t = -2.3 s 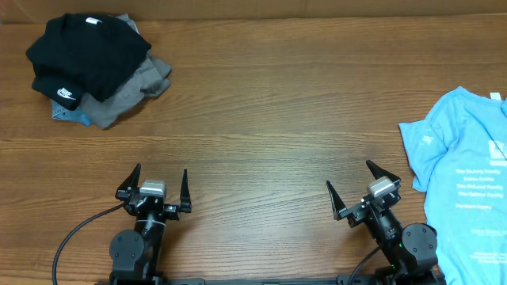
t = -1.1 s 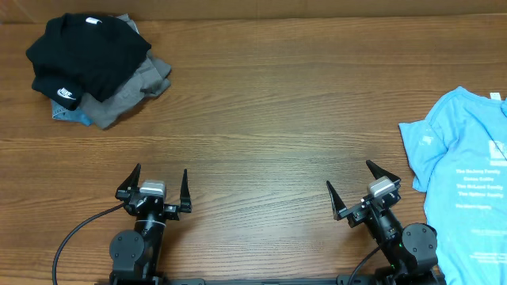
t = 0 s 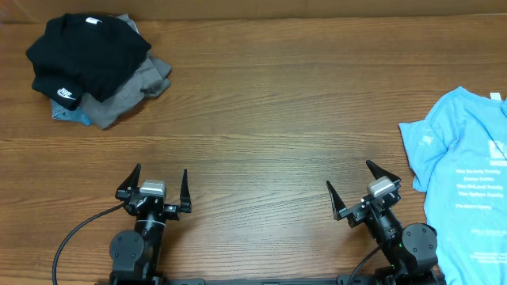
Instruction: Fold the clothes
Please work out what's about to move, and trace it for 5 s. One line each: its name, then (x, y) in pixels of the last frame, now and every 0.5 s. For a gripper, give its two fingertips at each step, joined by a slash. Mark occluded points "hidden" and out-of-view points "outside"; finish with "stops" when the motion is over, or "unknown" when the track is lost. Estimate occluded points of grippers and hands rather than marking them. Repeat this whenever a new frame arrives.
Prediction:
light blue t-shirt: (469, 182) (469, 182) (469, 182) (469, 182) (469, 182) (469, 182) (454, 172) (379, 176) (359, 184) (358, 188) (358, 188)
robot's left gripper: (141, 166)/(184, 171) (147, 164)/(190, 172) (154, 162)/(197, 175) (146, 136)/(191, 144) (157, 129)/(200, 135) (158, 128)/(200, 135) (157, 128)/(199, 134) (142, 117)/(189, 123) (182, 94)/(225, 109) (278, 107)/(304, 128) (274, 121)/(293, 137)
robot's right gripper: (328, 183)/(366, 163) (321, 189)/(356, 165) (326, 185)/(360, 163) (325, 147)/(361, 143) (387, 116)/(414, 138) (407, 135)/(416, 144) (394, 100)/(394, 100) (235, 140)/(257, 132) (321, 92)/(352, 103) (392, 104)/(422, 125) (385, 110)/(418, 131)

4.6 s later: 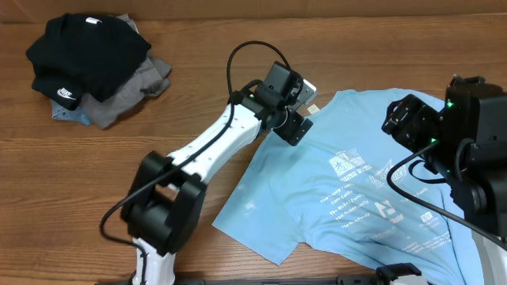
light blue t-shirt: (358, 188) (358, 188) (323, 164) (285, 149) (275, 146) (275, 146) (236, 140) (263, 134) (290, 127) (306, 124) (307, 125)
robot's left gripper: (278, 108)/(304, 129) (275, 122)/(291, 135) (218, 111)/(218, 111) (168, 83)/(189, 84) (253, 89)/(253, 89) (237, 92)/(238, 92) (182, 78)/(186, 79) (168, 38)/(182, 39) (162, 67)/(177, 69) (154, 76)/(182, 78) (143, 97)/(180, 100)
robot's right gripper: (391, 109)/(422, 130) (383, 110)/(419, 132) (368, 122)/(406, 143) (347, 131)/(377, 142) (354, 143)/(391, 156) (362, 148)/(399, 168) (362, 147)/(396, 167) (377, 149)/(397, 163) (405, 123)/(405, 123) (443, 67)/(463, 98) (439, 158)/(456, 182)

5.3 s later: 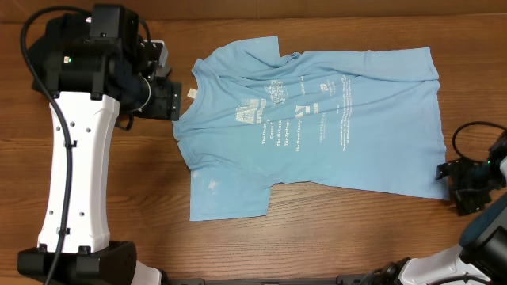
light blue t-shirt: (307, 125) (309, 127) (317, 132) (317, 132) (315, 132) (303, 133) (298, 128) (302, 119) (303, 118) (303, 118) (298, 119)
robot's left gripper: (143, 107)/(180, 109) (148, 129)/(183, 130) (164, 170)/(193, 168) (190, 214)/(214, 213) (205, 222)/(205, 222) (170, 209)/(170, 209) (160, 176)/(161, 176) (185, 140)/(186, 140) (171, 125)/(193, 122) (167, 164)/(196, 160) (180, 161)/(180, 161)
robot's right gripper: (438, 180)/(452, 208) (438, 202)/(438, 202) (470, 194)/(470, 195) (470, 192)/(470, 194) (470, 193)/(470, 194) (461, 202)/(461, 202) (450, 168)/(450, 168) (447, 136)/(448, 137) (448, 123)/(454, 150) (437, 152)/(446, 182) (424, 169)/(433, 196)

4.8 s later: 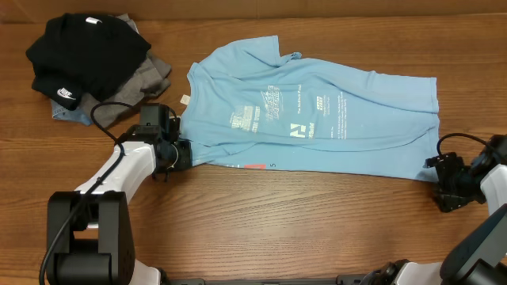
light blue t-shirt: (303, 118) (290, 120) (284, 120) (279, 143) stops
robot's left gripper: (181, 161)/(184, 160) (160, 154)/(160, 154) (156, 162)/(157, 162) (139, 190)/(143, 188) (130, 150)/(154, 145) (182, 83)/(203, 87) (213, 63)/(238, 71) (228, 49)/(249, 57) (239, 61)/(239, 61) (230, 59)/(230, 59) (205, 58)/(229, 60)
robot's right gripper: (425, 167)/(434, 197) (407, 169)/(419, 193) (394, 193)/(396, 196) (403, 213)/(417, 235) (429, 130)/(443, 154) (416, 123)/(429, 142) (409, 130)/(409, 130) (407, 122)/(407, 122) (401, 116)/(401, 116) (402, 122)/(403, 122) (404, 120)/(404, 120)

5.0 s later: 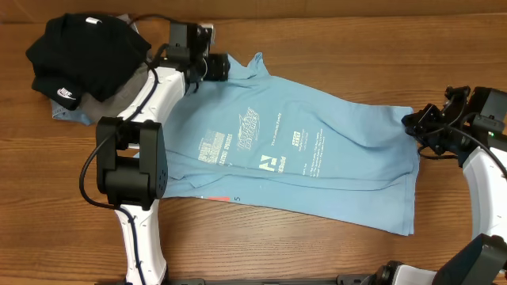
light blue t-shirt: (280, 147) (280, 147) (279, 147) (279, 146) (278, 146) (278, 146) (279, 145) (283, 142) (283, 149) (279, 161) (274, 173)
robot's left gripper: (205, 62)/(229, 63) (228, 58)/(245, 65) (230, 66)/(238, 69) (227, 56)/(227, 56) (223, 53)/(223, 53) (216, 47)/(234, 50) (230, 61)/(230, 61) (213, 47)/(213, 47) (200, 80)/(200, 80) (188, 129)/(189, 129) (172, 152)/(189, 154)
robot's right gripper: (404, 120)/(404, 120) (404, 121)/(404, 121) (403, 124)/(403, 124) (406, 123)/(406, 124) (409, 123)/(410, 123) (410, 122)/(410, 122) (410, 122)/(411, 122) (429, 110)/(429, 110) (428, 123)/(429, 123) (421, 156)/(422, 156) (410, 154)/(434, 179)

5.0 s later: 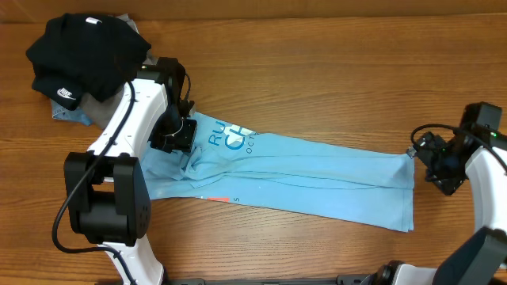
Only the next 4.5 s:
light blue t-shirt: (274, 174) (274, 174) (273, 174) (273, 174) (273, 175) (273, 174) (269, 171) (265, 168) stops
robot's left gripper: (172, 152)/(189, 154) (180, 141)/(193, 143) (170, 117)/(188, 120) stops
robot's right gripper: (410, 155)/(434, 181) (391, 181)/(407, 200) (394, 197)/(394, 197) (398, 174)/(418, 198) (400, 189)/(406, 197) (417, 186)/(418, 186) (388, 163)/(389, 163) (361, 170)/(365, 171) (367, 161)/(384, 172) (368, 185)/(368, 185)

